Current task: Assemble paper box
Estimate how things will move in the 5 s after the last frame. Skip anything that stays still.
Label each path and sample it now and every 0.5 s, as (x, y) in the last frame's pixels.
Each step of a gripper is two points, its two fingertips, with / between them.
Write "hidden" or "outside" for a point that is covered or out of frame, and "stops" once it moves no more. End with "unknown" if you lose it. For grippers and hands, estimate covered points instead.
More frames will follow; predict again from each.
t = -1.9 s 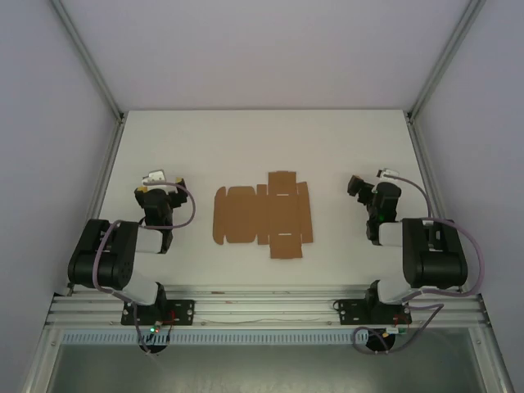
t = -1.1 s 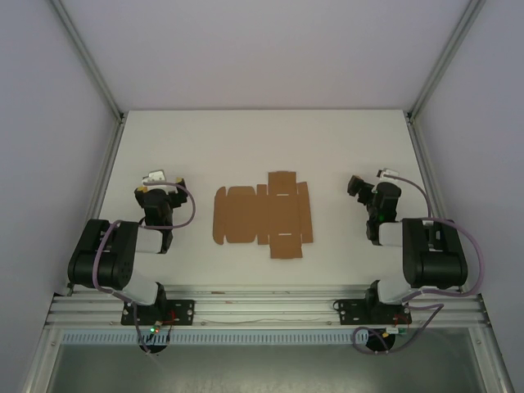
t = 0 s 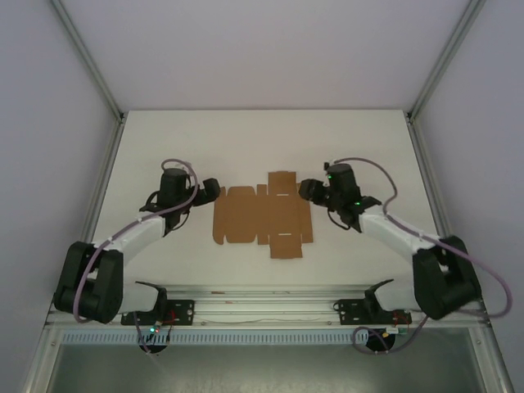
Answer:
brown cardboard box: (264, 214) (264, 211) (264, 209) (276, 204) (277, 199) (280, 206) (278, 206) (277, 208) (275, 209) (274, 201) (272, 175)
robot's left gripper: (192, 190)/(217, 185) (207, 206)/(229, 201) (216, 203)/(235, 196) (237, 207)/(251, 200) (242, 190)/(250, 186) (253, 188)/(263, 189) (242, 184)/(258, 183) (242, 194)/(255, 192) (240, 194)/(252, 193) (243, 194)/(244, 194) (245, 169)/(245, 169)
robot's right gripper: (298, 187)/(311, 187) (291, 200)/(299, 201) (292, 199)/(300, 200) (294, 199)/(301, 200) (294, 199)/(301, 200) (293, 199)/(301, 199) (293, 198)/(301, 199) (293, 198)/(301, 199) (294, 199)/(302, 200) (295, 201)/(306, 201) (318, 180)/(341, 178)

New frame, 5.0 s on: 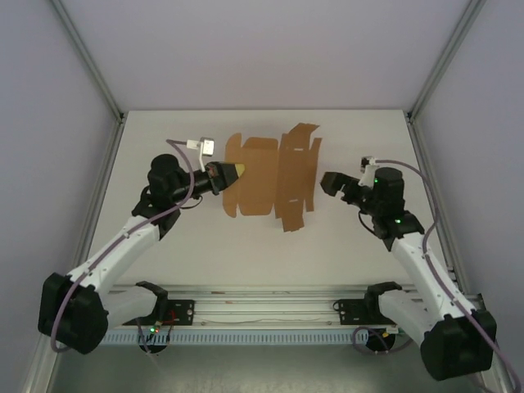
brown cardboard box: (272, 175) (275, 172) (268, 173) (265, 188) (265, 216) (263, 219) (262, 219) stops
robot's left gripper: (244, 168)/(245, 168) (237, 167)/(237, 167) (228, 168)/(229, 169) (203, 179)/(224, 179) (193, 201)/(219, 196) (211, 172)/(237, 171) (219, 181)/(244, 182) (227, 176)/(252, 177) (211, 191)/(237, 192) (192, 213)/(218, 209) (207, 206)/(230, 203)
robot's right gripper: (319, 179)/(342, 178) (319, 181)/(327, 177) (321, 179)/(321, 179) (313, 187)/(313, 187) (295, 198)/(295, 198) (281, 189)/(281, 189) stops

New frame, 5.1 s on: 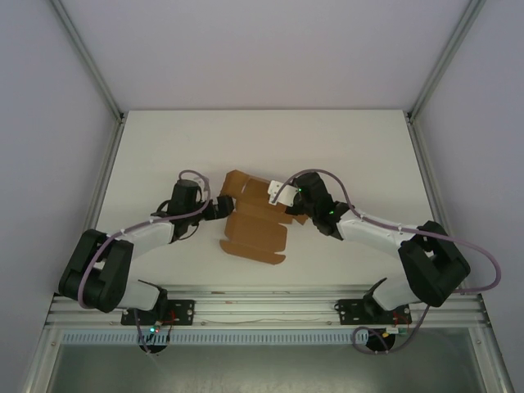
brown cardboard box: (260, 216) (263, 217) (266, 215) (268, 207) (270, 201) (274, 204) (272, 207) (270, 209) (267, 212) (268, 215) (269, 217)
robot's left gripper: (209, 205)/(232, 203) (222, 206)/(246, 208) (216, 193)/(241, 195) (188, 175)/(213, 169) (213, 176)/(233, 174) (235, 181)/(249, 184) (243, 190)/(252, 194) (249, 184)/(254, 186) (253, 183)/(254, 184) (255, 189)/(257, 189) (256, 190)/(257, 191)
robot's right gripper: (279, 188)/(279, 187) (277, 189)/(277, 189) (281, 184)/(281, 183) (274, 176)/(274, 176) (275, 175)/(275, 175) (277, 176)/(277, 176) (276, 179)/(276, 179) (276, 183)/(276, 183) (277, 195)/(279, 182) (289, 169)/(312, 152) (260, 177)/(272, 163)

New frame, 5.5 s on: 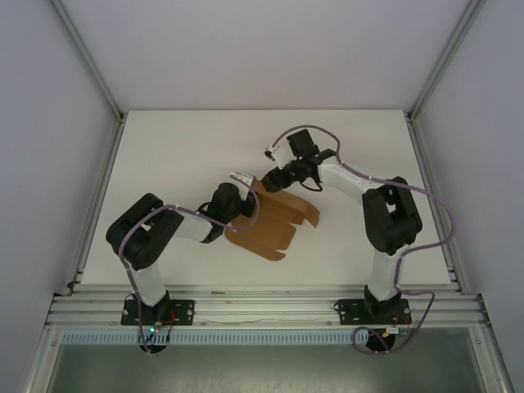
brown cardboard box: (269, 219) (268, 217) (265, 214) (260, 211) (263, 214) (262, 214) (262, 215) (260, 216) (260, 216) (262, 211) (258, 212)
robot's left gripper: (256, 190)/(258, 191) (257, 188)/(258, 188) (246, 188)/(246, 188) (244, 191)/(245, 191) (246, 189)/(247, 190) (247, 182)/(248, 182) (243, 193)/(244, 193) (241, 194)/(242, 194) (242, 193)/(243, 193) (238, 192)/(239, 192) (233, 193)/(234, 193)
robot's right gripper: (260, 185)/(266, 176) (260, 184)/(264, 177) (277, 181)/(296, 166) (288, 200)/(303, 186) (292, 190)/(293, 190) (293, 187)/(293, 187) (287, 192)/(297, 183) (290, 186)/(311, 169) (274, 197)/(294, 180) (282, 189)/(309, 177) (298, 210)/(325, 201)

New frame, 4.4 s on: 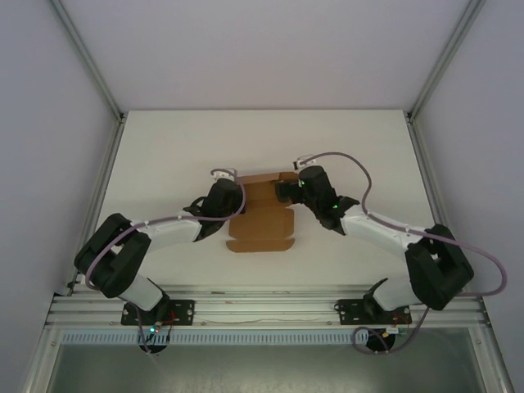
robot's right gripper: (277, 186)/(303, 173) (298, 210)/(326, 201) (289, 201)/(316, 193) (275, 202)/(300, 191) (294, 202)/(321, 188) (306, 193)/(317, 185) (287, 202)/(289, 196) (271, 199)/(276, 194) (270, 191)/(277, 187) (279, 188)/(280, 187) (287, 186)/(288, 186)

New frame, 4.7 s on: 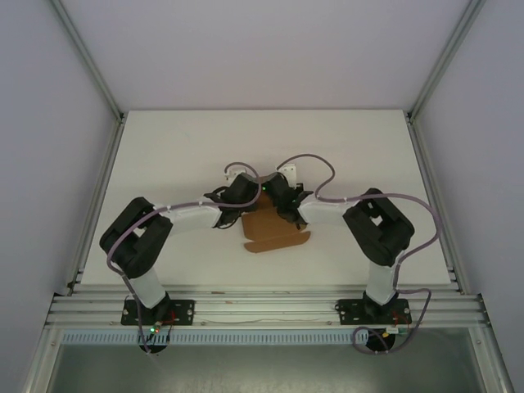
brown cardboard box: (273, 214) (273, 213) (273, 213) (254, 220) (245, 226) (253, 215) (253, 216) (252, 217) (252, 217) (253, 215) (259, 195)
robot's left gripper: (246, 196)/(247, 196) (249, 195)/(250, 195) (249, 193)/(250, 193) (252, 189)/(253, 190) (262, 204)/(262, 205) (265, 198)/(266, 206) (264, 184)/(265, 211) (259, 144)/(276, 171) (169, 190)/(199, 185) (165, 203)/(194, 194) (169, 200)/(198, 192)
robot's right gripper: (283, 187)/(284, 186) (285, 188)/(289, 188) (266, 191)/(291, 179) (305, 184)/(335, 179) (321, 202)/(350, 201) (322, 202)/(351, 201) (317, 205)/(345, 201) (307, 206)/(334, 196) (266, 204)/(277, 184) (260, 204)/(263, 198) (280, 210)/(284, 208)

